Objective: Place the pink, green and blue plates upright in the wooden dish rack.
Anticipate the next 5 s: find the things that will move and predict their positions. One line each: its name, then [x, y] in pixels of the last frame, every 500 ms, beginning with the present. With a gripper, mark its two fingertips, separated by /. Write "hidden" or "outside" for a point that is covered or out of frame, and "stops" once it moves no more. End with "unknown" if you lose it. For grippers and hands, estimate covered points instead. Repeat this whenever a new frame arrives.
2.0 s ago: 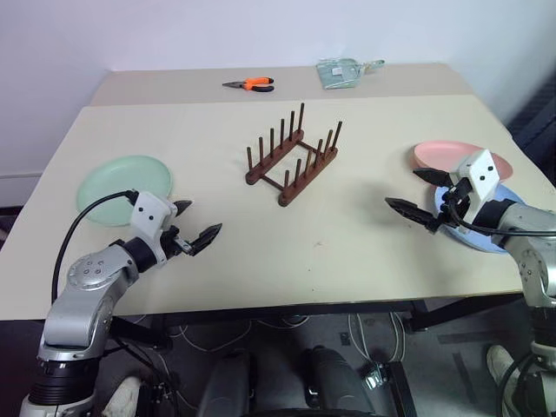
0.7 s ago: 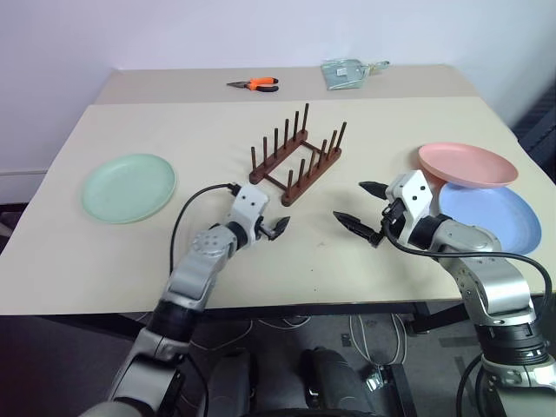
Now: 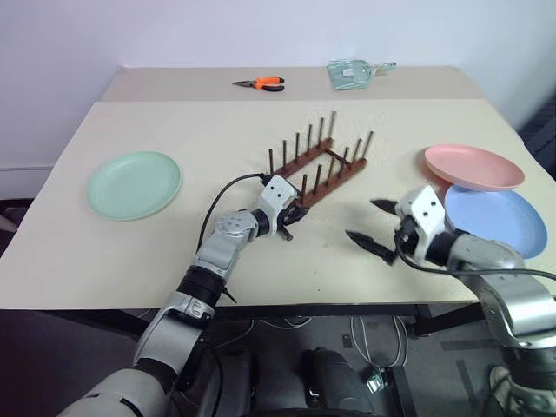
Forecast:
wooden dish rack: [318, 164] [347, 192] [346, 190] [340, 177] [336, 167] stops
pink plate: [465, 163] [465, 163] [465, 163] [465, 163] [464, 163] [454, 154] [428, 119] [401, 83] [388, 87] [384, 98] [389, 103]
left gripper: [294, 195]/[310, 208] [305, 208]/[314, 239] [305, 208]/[313, 233] [306, 202]/[317, 218] [301, 197]/[310, 210] [328, 215]/[333, 226] [322, 213]/[328, 224] [316, 211]/[322, 222] [313, 206]/[319, 216] [314, 208]/[320, 219] [310, 212]/[315, 223]
right gripper: [369, 201]/[345, 230] [380, 214]/[354, 243] [386, 212]/[369, 232] [382, 196]/[376, 208] [393, 185]/[387, 195] [445, 163]/[440, 171] [428, 133]/[422, 140] [412, 104]/[405, 110] [407, 89]/[400, 94] [402, 89]/[396, 93] [407, 89]/[401, 91]

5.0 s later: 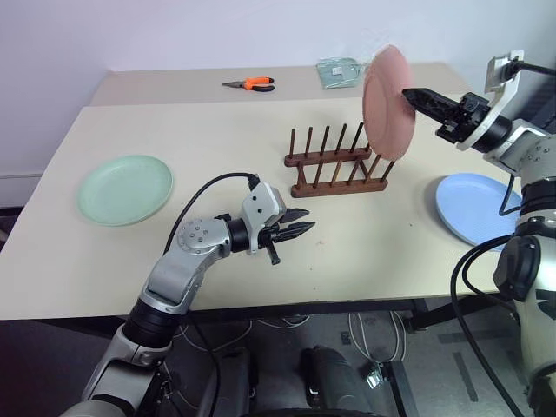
pink plate: [389, 103] [388, 122] [382, 129] [389, 131] [395, 133] [399, 134] [392, 132] stops
green plate: [125, 190] [125, 190] [125, 190] [136, 189] [148, 187] [194, 164] [257, 135] [307, 96] [357, 64] [355, 88] [364, 101]
left gripper: [310, 212]/[315, 223] [278, 189]/[291, 201] [239, 161]/[260, 173] [192, 181]/[206, 191] [146, 201]/[153, 209] [151, 177]/[156, 183] [206, 141]/[211, 146] [134, 103]/[153, 100] [241, 182]/[257, 192] [257, 193]/[271, 204] [258, 195]/[272, 207]
right gripper: [407, 89]/[401, 91] [414, 118]/[402, 135] [417, 158]/[398, 195] [373, 178]/[358, 217] [329, 198]/[318, 239] [308, 188]/[297, 216] [291, 175]/[286, 173] [322, 127]/[310, 132] [363, 77]/[352, 78] [361, 90]/[351, 92] [367, 102]/[358, 102]

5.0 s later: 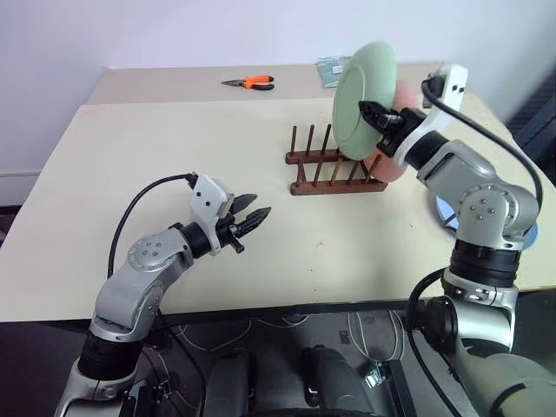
green plate: [364, 101] [355, 130] [360, 133] [351, 132] stops
blue plate: [486, 214] [486, 214] [486, 214] [486, 214] [509, 142] [426, 120] [343, 97] [313, 99] [311, 113] [310, 127] [309, 133]
left gripper: [258, 195]/[272, 207] [260, 196]/[274, 208] [269, 203]/[282, 216] [297, 227]/[308, 245] [292, 224]/[302, 241] [285, 219]/[295, 234] [277, 213]/[289, 228] [269, 211]/[280, 226] [255, 212]/[266, 226] [241, 213]/[252, 226] [226, 216]/[237, 229]
right gripper: [367, 102]/[358, 102] [369, 106]/[337, 113] [444, 128]/[408, 167] [458, 222]/[440, 239] [480, 156]/[473, 165] [410, 117]/[404, 123] [341, 78]/[334, 82] [334, 81]/[324, 87] [378, 120]/[363, 132] [423, 158]/[402, 178] [441, 183]/[419, 206]

